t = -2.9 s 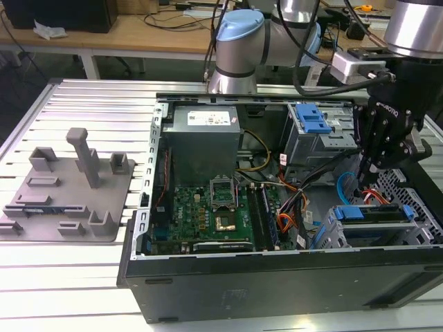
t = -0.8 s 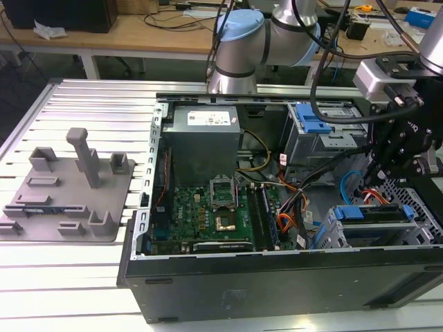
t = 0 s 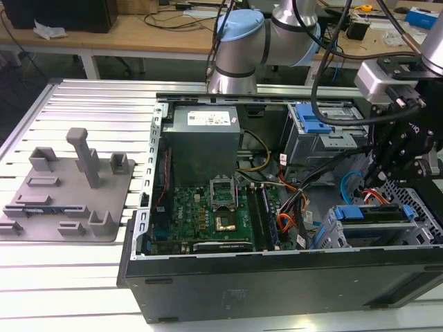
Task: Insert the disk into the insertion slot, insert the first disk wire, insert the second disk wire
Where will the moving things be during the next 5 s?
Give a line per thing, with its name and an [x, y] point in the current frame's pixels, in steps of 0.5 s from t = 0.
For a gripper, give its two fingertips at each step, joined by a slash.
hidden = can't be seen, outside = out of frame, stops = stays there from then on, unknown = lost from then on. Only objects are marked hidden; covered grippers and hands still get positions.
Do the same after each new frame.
blue SATA data cable: [350, 183] [352, 185] [354, 188] [356, 189] stops
gripper: [370, 179]/[372, 182] [374, 186]/[376, 189] [377, 189]/[378, 192] [378, 192]/[380, 195] [378, 192]/[380, 196] [379, 195]/[381, 199] stops

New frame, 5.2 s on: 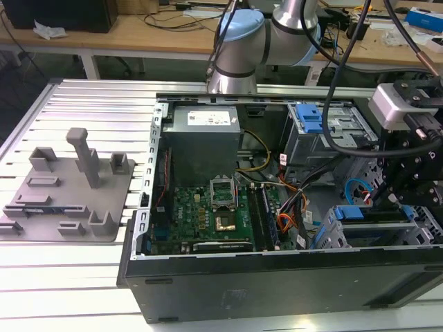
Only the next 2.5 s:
gripper: [379, 198]/[381, 201] [378, 198]/[380, 202] [377, 200]/[379, 203] [376, 201]/[378, 205] [374, 203]/[376, 207] [377, 189]/[385, 204]

